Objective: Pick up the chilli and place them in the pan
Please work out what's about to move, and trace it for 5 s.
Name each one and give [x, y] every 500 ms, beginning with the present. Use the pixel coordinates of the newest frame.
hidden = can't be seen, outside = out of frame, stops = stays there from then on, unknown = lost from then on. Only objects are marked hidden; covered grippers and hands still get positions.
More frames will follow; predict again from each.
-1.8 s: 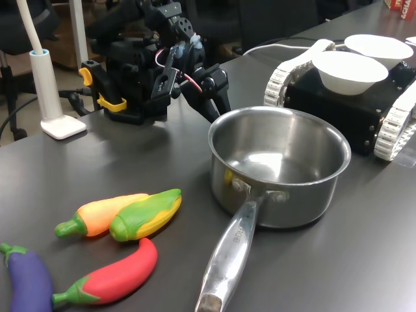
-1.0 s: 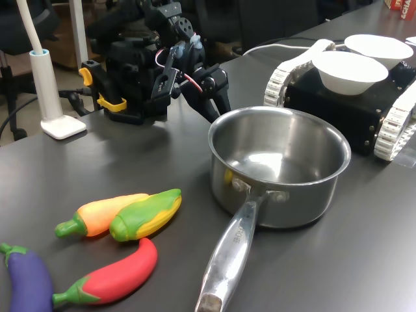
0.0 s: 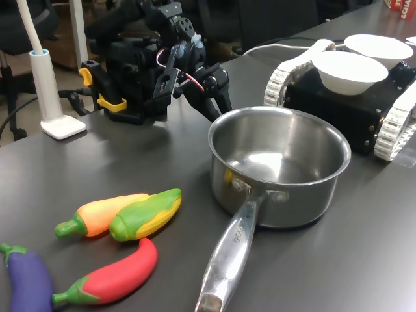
robot's right gripper: [232, 123] [232, 123] [226, 123] [218, 111] [207, 89] [188, 57] [149, 79] [128, 105] [119, 137] [141, 159] [135, 194]

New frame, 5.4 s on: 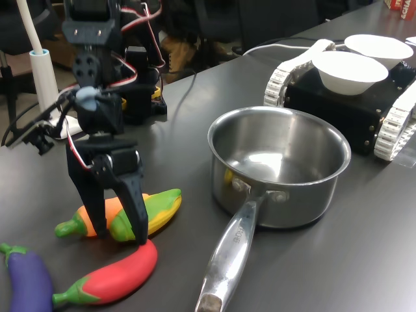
red toy chilli: [113, 278] [113, 278] [113, 278] [113, 278] [111, 276] [105, 266] [90, 222] [98, 163] [126, 103] [184, 51] [237, 34]
robot's right gripper: [133, 217] [139, 237] [143, 246] [137, 254] [129, 254] [125, 242] [114, 187] [115, 132] [160, 61] outside outside

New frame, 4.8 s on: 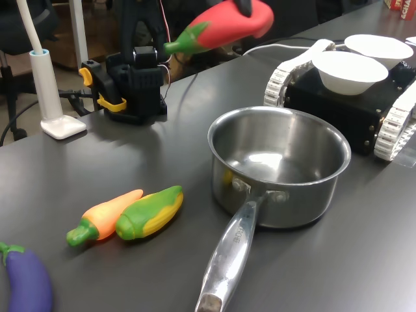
red toy chilli: [223, 25] [258, 46] [287, 75] [281, 118] [285, 122] [280, 131] [300, 178] [302, 181] stops
robot's right gripper: outside [286, 0] [309, 50] [301, 101] [304, 103] [298, 116] [306, 105] [307, 80] [303, 27] outside outside

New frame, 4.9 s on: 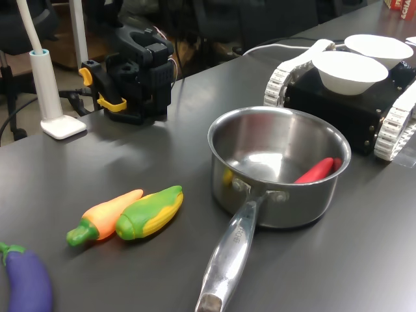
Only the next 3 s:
robot's right gripper: outside [253, 40] [244, 68] [233, 91] [227, 122] [227, 126] [227, 126]

